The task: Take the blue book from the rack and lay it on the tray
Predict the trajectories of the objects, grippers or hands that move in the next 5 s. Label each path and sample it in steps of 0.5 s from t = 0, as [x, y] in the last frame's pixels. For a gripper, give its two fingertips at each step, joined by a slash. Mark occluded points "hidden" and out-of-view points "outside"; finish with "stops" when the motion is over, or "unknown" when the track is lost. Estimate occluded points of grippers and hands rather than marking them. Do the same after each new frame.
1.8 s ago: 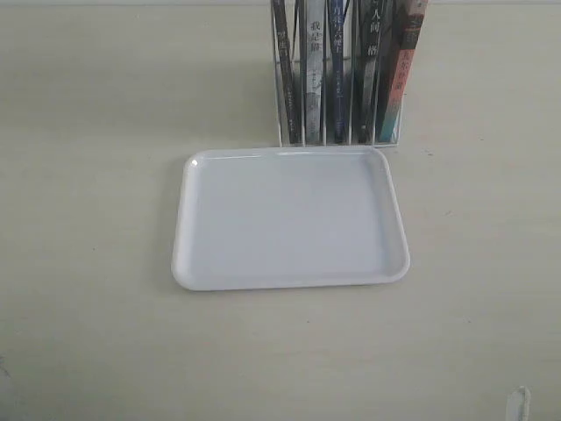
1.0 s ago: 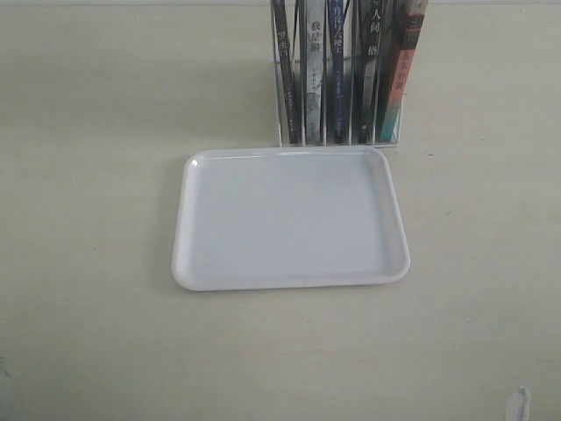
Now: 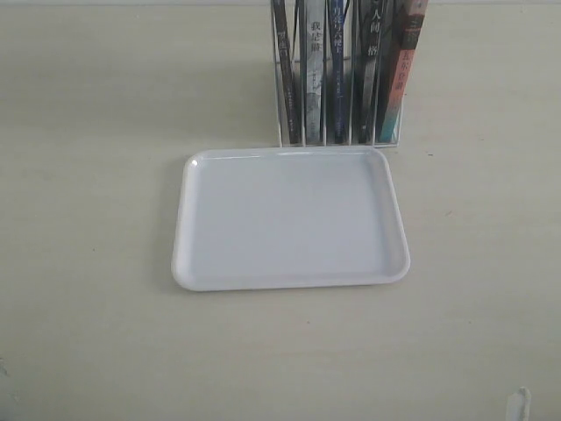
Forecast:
red and teal book: [400, 63] [400, 63] [400, 63] [400, 63] [400, 63] [400, 63] [402, 62] [403, 50] [402, 23] [402, 22] [400, 33]

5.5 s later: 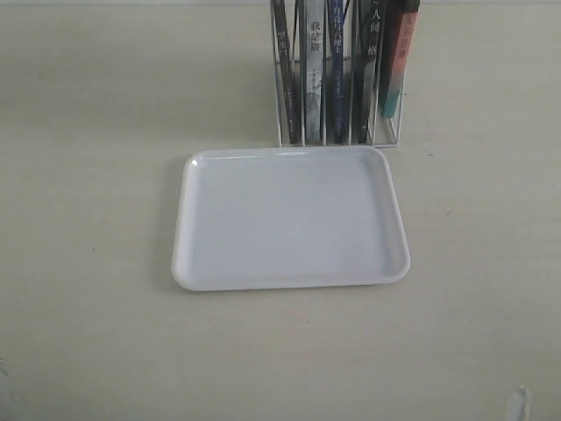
red and teal book: [398, 44] [402, 61] [402, 61] [402, 61] [402, 61] [399, 61] [404, 61] stops
black book with white lettering: [368, 63] [368, 63] [368, 63] [368, 63] [368, 63] [366, 63] [376, 38] [377, 33] [375, 35] [371, 53] [372, 64]

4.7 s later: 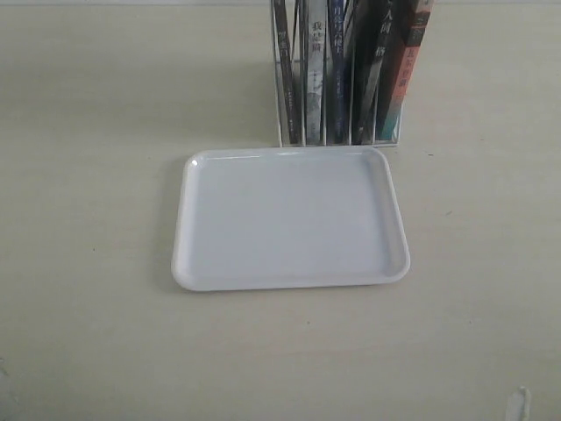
blue book with orange moon: [337, 63] [337, 63] [337, 63] [336, 63] [339, 63] [341, 62] [343, 51] [349, 24] [351, 15] [351, 8] [362, 22]

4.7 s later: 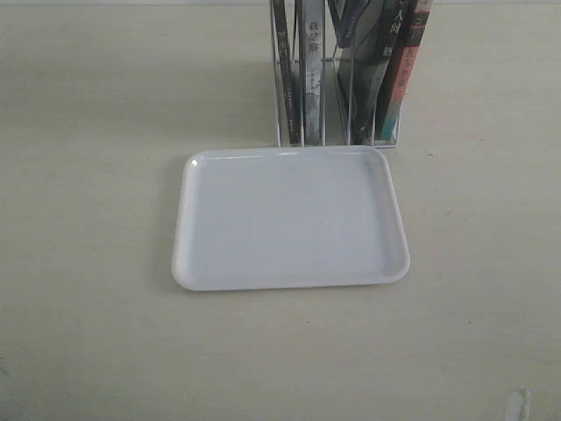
blue book with orange moon: [349, 4] [368, 31] [387, 58] [355, 73] [364, 70] [396, 108] [396, 139] [387, 161] [363, 173] [337, 177] [327, 183]
black robot gripper: outside outside outside [351, 23]/[372, 22] [394, 14]/[417, 12] [419, 53]/[441, 50] [402, 88]/[423, 84] [374, 115]/[395, 109] [343, 130]/[365, 123] [307, 141]/[332, 133] [276, 167]/[302, 155]

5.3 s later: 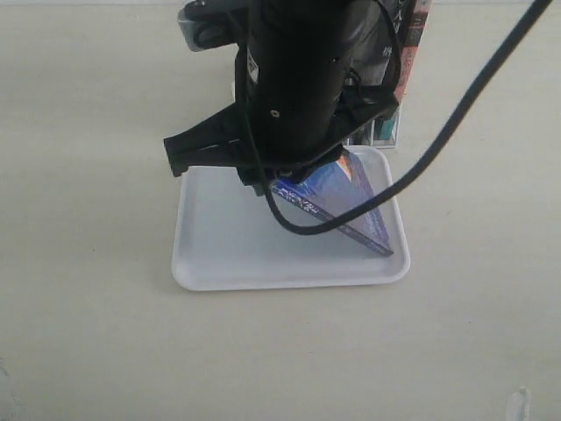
blue book with orange moon: [330, 189] [259, 183] [254, 205] [219, 245] stops
black robot gripper: [260, 193]/[288, 180] [192, 158]/[231, 150] [205, 164]/[235, 157] [217, 174]/[228, 170] [216, 153]/[228, 149] [198, 73]/[213, 68] outside outside outside outside outside

